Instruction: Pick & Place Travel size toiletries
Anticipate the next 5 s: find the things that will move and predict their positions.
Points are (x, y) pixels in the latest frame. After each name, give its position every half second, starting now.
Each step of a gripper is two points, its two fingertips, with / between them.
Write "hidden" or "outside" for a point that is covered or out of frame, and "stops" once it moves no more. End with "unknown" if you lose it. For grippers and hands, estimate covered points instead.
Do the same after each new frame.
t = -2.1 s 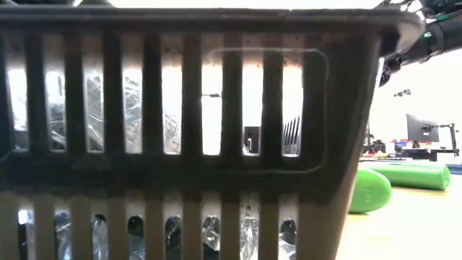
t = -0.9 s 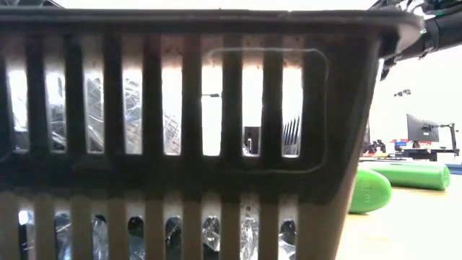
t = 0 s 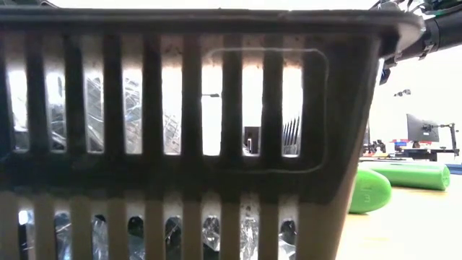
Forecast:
right gripper: (334, 107)/(345, 107) (324, 94)/(341, 94) (314, 83)/(339, 83) (308, 80)/(341, 80) (316, 104)/(350, 104) (332, 128)/(362, 125) (355, 148)/(381, 142) (379, 167)/(403, 158) (403, 186)/(424, 175) stops

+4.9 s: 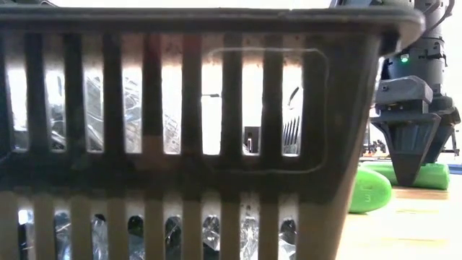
green bottle: (399, 176) (399, 175) (398, 175) (376, 152) (350, 124) (323, 95) (303, 85) hidden hidden hidden hidden
right gripper: (406, 187)/(424, 177) (406, 187)/(423, 177) (406, 187)/(423, 177) (385, 164)/(402, 157) (360, 135)/(376, 131) (335, 105)/(351, 105) (295, 84)/(310, 87) (266, 64)/(279, 68) (258, 65)/(270, 69) (245, 89)/(257, 92) (232, 113)/(243, 116)

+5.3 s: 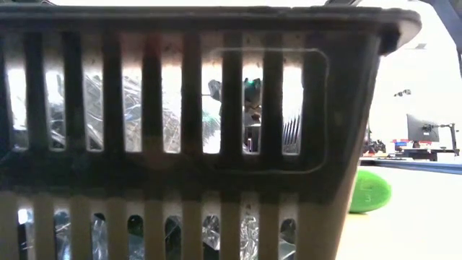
right gripper: (224, 127)/(235, 130) (223, 128)/(237, 131) (222, 129)/(238, 131) (249, 84)/(265, 88) (274, 58)/(291, 62) (294, 58)/(315, 62) (314, 58)/(339, 61) (350, 54)/(375, 58) outside outside outside

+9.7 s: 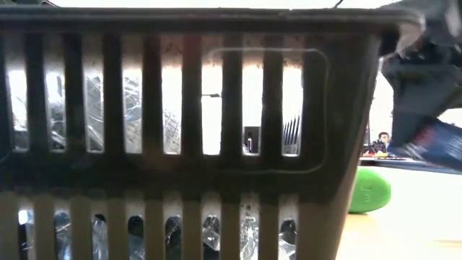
blue toothpaste tube: (440, 144) (377, 124) (318, 104) (268, 89) (256, 91) (243, 95) (234, 106) (232, 110) hidden hidden hidden
right gripper: (403, 153)/(410, 148) (348, 124)/(357, 121) (305, 107)/(313, 105) (266, 93)/(274, 93) (247, 93)/(255, 93) (232, 97)/(239, 97) (228, 109)/(237, 109) (226, 112)/(237, 112) (222, 114)/(237, 114) (235, 113)/(250, 113) (297, 107)/(319, 107)

